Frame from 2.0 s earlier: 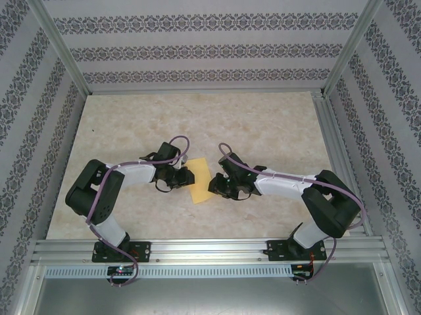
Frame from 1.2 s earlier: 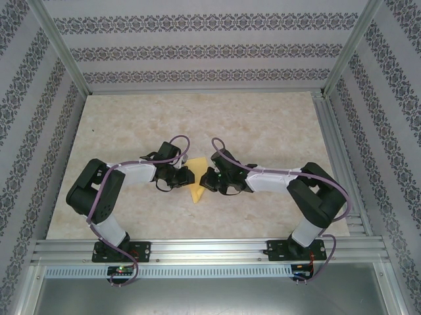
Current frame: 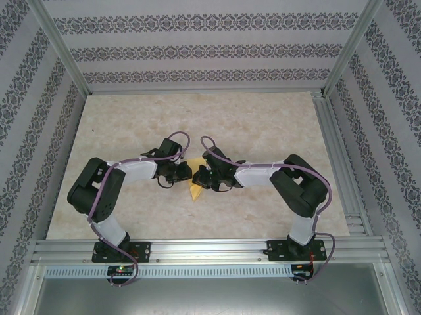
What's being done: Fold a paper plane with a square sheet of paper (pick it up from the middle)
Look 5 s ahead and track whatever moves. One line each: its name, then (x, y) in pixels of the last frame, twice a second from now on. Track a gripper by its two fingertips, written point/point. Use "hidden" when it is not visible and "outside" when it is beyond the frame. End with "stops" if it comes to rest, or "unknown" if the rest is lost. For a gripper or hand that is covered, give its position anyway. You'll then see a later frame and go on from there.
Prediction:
robot's left gripper: (188, 178)/(191, 177) (188, 178)/(191, 177) (188, 178)/(191, 177) (188, 178)/(191, 177) (186, 175)/(189, 174) (178, 175)/(182, 173) (183, 177)/(186, 176) (191, 182)/(191, 182) stops
robot's right gripper: (193, 183)/(194, 183) (194, 183)/(195, 184) (195, 184)/(196, 184) (195, 184)/(196, 185) (192, 182)/(196, 185) (190, 181)/(196, 184) (195, 184)/(196, 185) (196, 184)/(196, 184) (196, 184)/(196, 184) (192, 187)/(192, 187) (194, 197)/(194, 197)

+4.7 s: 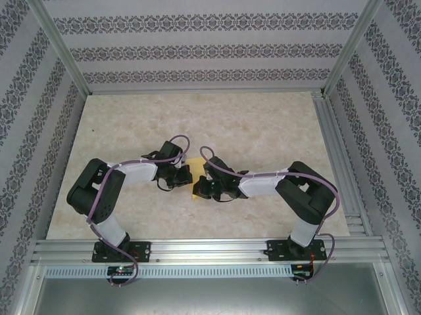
robot's left gripper: (191, 183)/(191, 183) (191, 183)/(191, 183) (191, 183)/(191, 183) (191, 183)/(191, 182) (191, 182)/(191, 182) (189, 177)/(191, 177) (191, 193)/(191, 193) stops
robot's right gripper: (193, 193)/(193, 193) (194, 198)/(194, 198) (192, 200)/(192, 200) (195, 187)/(195, 187) (199, 186)/(199, 186) (199, 186)/(199, 186) (195, 187)/(195, 187) (194, 186)/(194, 186) (196, 186)/(196, 186) (198, 184)/(198, 184) (211, 169)/(212, 169)

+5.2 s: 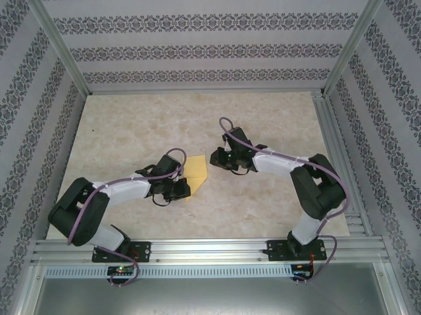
yellow sheet of paper: (195, 174) (195, 174) (194, 174) (194, 173) (210, 163) (210, 171) stops
robot's left gripper: (189, 195)/(190, 195) (189, 184)/(191, 183) (185, 184)/(187, 183) (183, 185)/(186, 184) (175, 174)/(187, 172) (172, 173)/(190, 173) (186, 178)/(200, 186) (193, 179)/(202, 189) (200, 180)/(206, 187) (203, 180)/(204, 182) (203, 182)/(203, 182)
robot's right gripper: (211, 162)/(214, 163) (203, 176)/(211, 178) (197, 176)/(203, 179) (197, 179)/(197, 179) (208, 164)/(208, 164) (211, 170)/(211, 170) (208, 179)/(208, 179) (208, 174)/(208, 174) (209, 174)/(209, 174) (206, 172)/(208, 175) (216, 161)/(222, 168)

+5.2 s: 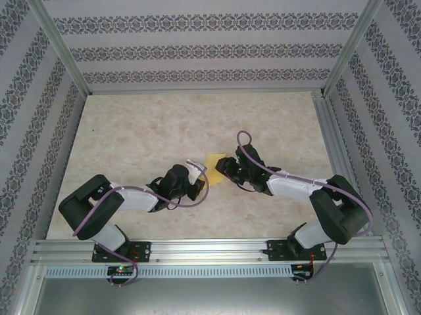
robot's left gripper: (204, 181)/(204, 181) (202, 180)/(202, 181) (200, 183)/(200, 183) (200, 182)/(200, 182) (197, 179)/(201, 179) (197, 180)/(201, 180) (197, 183)/(198, 183) (190, 176)/(195, 176) (189, 176)/(194, 176) (195, 182)/(198, 182) (199, 179)/(201, 179)
robot's right gripper: (216, 167)/(223, 171) (211, 173)/(216, 177) (206, 171)/(212, 174) stops

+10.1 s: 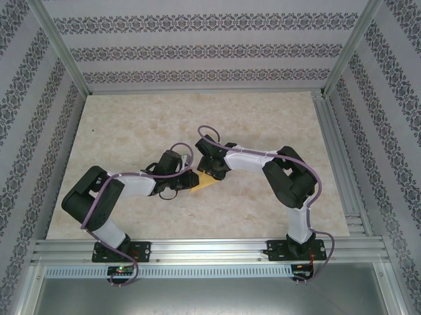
robot's right gripper: (204, 172)/(215, 177) (204, 172)/(215, 177) (203, 166)/(215, 171) (199, 169)/(200, 169) (202, 173)/(202, 173) (203, 172)/(204, 172) (204, 172)/(205, 172) (210, 169)/(211, 169) (221, 161)/(222, 161) (220, 154)/(222, 154) (203, 172)/(204, 173)

